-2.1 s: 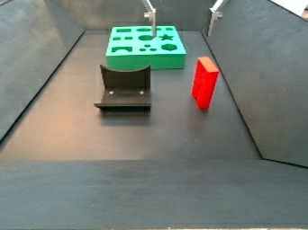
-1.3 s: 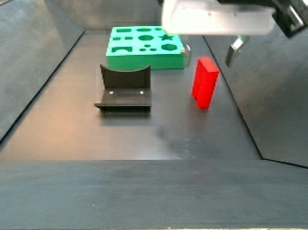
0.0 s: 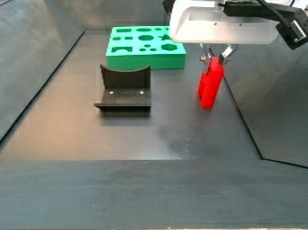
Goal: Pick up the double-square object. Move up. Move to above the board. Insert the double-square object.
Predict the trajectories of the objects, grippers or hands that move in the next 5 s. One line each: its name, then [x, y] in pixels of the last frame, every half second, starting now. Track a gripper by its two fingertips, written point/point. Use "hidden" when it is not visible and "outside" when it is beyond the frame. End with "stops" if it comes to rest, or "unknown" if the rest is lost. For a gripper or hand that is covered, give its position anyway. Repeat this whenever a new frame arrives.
red double-square peg: [210, 82] [208, 82] [212, 67] [207, 45] [202, 23] [195, 4] [182, 0] hidden hidden hidden hidden
gripper: [203, 72]/[219, 72] [201, 72]/[217, 72] [204, 54]/[221, 55] [198, 29]/[217, 31] outside/[219, 4] outside outside outside outside outside outside

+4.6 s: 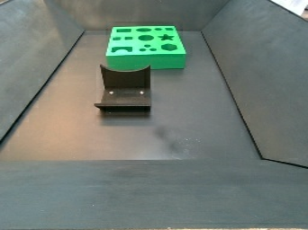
red double-square peg: hidden hidden hidden [135, 0] [129, 0] [120, 0] [115, 3] [115, 6] [118, 10] [121, 15] [123, 21]
gripper: outside outside outside outside outside outside outside outside outside/[118, 1] [121, 4]/[121, 7] [124, 9]/[124, 12]

